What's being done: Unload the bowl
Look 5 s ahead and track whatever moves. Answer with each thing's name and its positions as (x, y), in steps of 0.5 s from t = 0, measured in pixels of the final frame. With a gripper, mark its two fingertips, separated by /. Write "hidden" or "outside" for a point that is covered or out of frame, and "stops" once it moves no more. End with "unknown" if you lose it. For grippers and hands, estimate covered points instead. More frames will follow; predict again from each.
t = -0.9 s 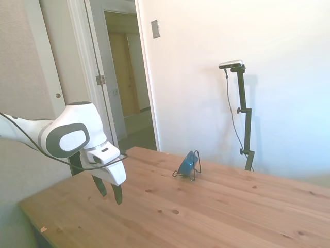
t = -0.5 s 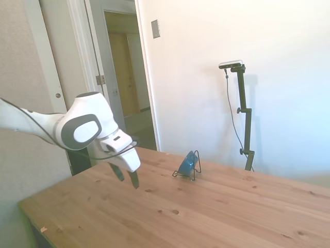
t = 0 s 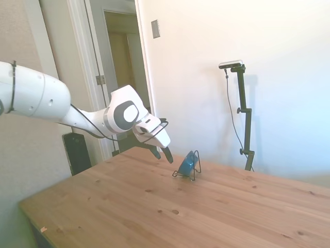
blue bowl: (188, 163) (188, 163) (188, 163) (188, 163) (188, 163) (188, 163) (188, 162) (185, 159) (156, 157) (141, 169) (142, 176)
gripper: (171, 162)/(160, 158) (185, 158)/(175, 156) (191, 158)/(182, 157) (191, 160)/(183, 159) (193, 160)/(186, 160) (190, 160)/(187, 161) (189, 161)/(188, 161) (187, 157)/(187, 157) (162, 152)/(162, 152) (147, 170)/(147, 170) (152, 178)/(152, 178)

